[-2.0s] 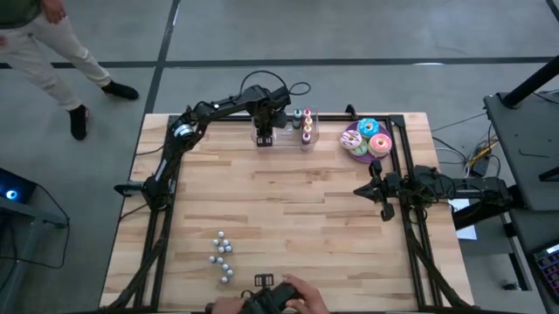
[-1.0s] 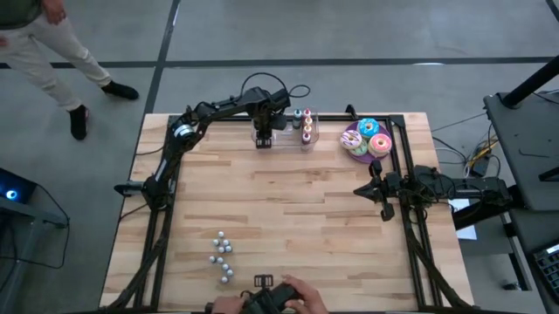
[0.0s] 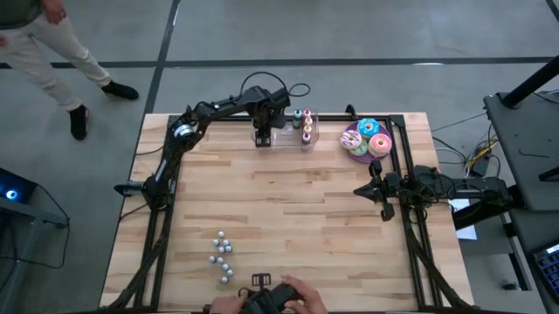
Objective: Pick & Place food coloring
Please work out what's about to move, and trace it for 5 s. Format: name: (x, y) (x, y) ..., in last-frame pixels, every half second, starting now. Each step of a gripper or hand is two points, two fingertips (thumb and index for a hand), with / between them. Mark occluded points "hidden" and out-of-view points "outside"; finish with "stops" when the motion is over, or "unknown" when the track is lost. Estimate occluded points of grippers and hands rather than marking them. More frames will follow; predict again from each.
robot's left gripper: (265, 129)/(265, 134) (266, 130)/(266, 134) (270, 121)/(270, 125) (276, 131)/(276, 131) (279, 161)/(279, 161) (274, 193)/(274, 193) (261, 214)/(261, 214) (232, 223)/(232, 223) (220, 223)/(220, 226) (220, 227)/(220, 234) (222, 225)/(222, 232)

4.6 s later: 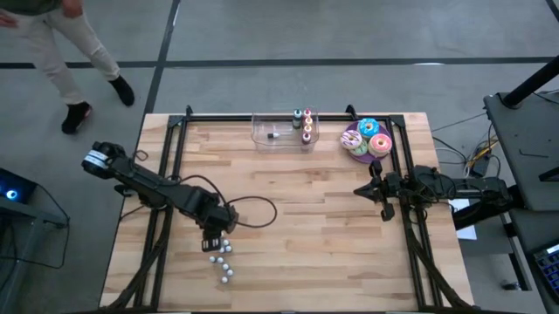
robot's left gripper: (220, 227)/(220, 234) (223, 226)/(223, 233) (225, 228)/(225, 235) (224, 230)/(224, 237) (224, 232)/(224, 239) (224, 234)/(224, 236) (224, 234)/(224, 236) (227, 220)/(227, 222) (241, 195)/(241, 197) (249, 159)/(249, 160) (261, 142)/(262, 144)

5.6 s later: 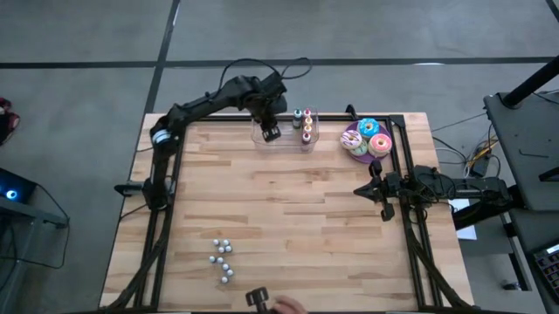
hand on the right: (283, 312)/(273, 305) (301, 312)/(286, 294) (303, 312)/(289, 291) (298, 311)/(289, 288) (294, 309)/(288, 286) (293, 309)/(287, 287) (295, 310)/(287, 288) (298, 312)/(288, 289) (306, 312)/(290, 296) outside outside
robot's left gripper: (273, 123)/(274, 124) (276, 127)/(277, 129) (278, 129)/(278, 130) (273, 136)/(273, 137) (268, 139)/(268, 141) (268, 140)/(269, 141) (268, 139)/(269, 143) (270, 135)/(271, 139) (271, 129)/(273, 133) (278, 138)/(279, 143) (279, 160)/(280, 165)

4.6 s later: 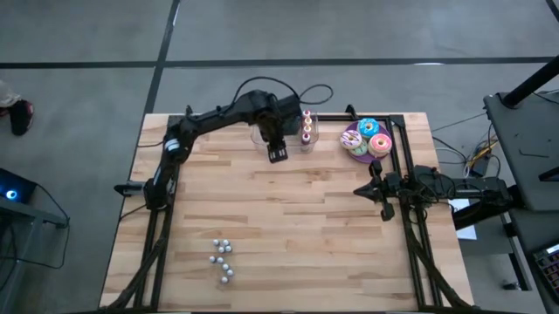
robot's left gripper: (279, 143)/(279, 148) (278, 165)/(279, 170) (256, 194)/(255, 199) (232, 210)/(232, 216) (221, 218)/(221, 224) (217, 226)/(214, 239) (218, 234)/(215, 247) (220, 236)/(217, 249) stops

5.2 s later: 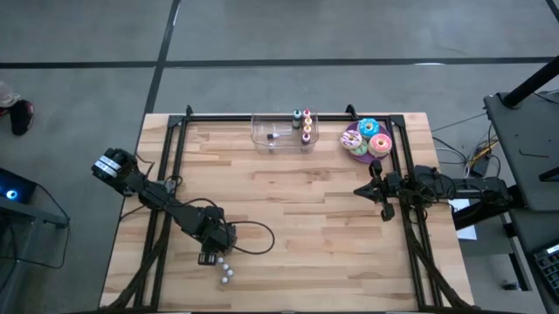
hand on the right: outside outside outside outside outside outside outside outside (283, 311)/(265, 302) (293, 312)/(277, 296) (297, 312)/(281, 294)
robot's left gripper: (220, 240)/(219, 247) (219, 243)/(219, 246) (216, 237)/(216, 240) (236, 211)/(236, 213) (256, 177)/(256, 179) (266, 152)/(267, 155) (264, 134)/(265, 136) (255, 124)/(256, 127) (259, 125)/(260, 127) (265, 132)/(266, 134) (265, 137)/(266, 139)

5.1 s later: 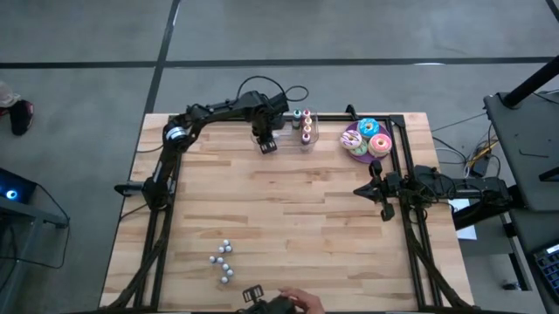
robot's left gripper: (265, 138)/(265, 140) (266, 139)/(266, 142) (266, 139)/(267, 143) (267, 136)/(269, 140) (271, 136)/(272, 140) (271, 162)/(272, 167) (257, 199)/(256, 204) (236, 225)/(236, 231) (220, 241)/(219, 253) (210, 254)/(208, 267) (214, 254)/(212, 267)

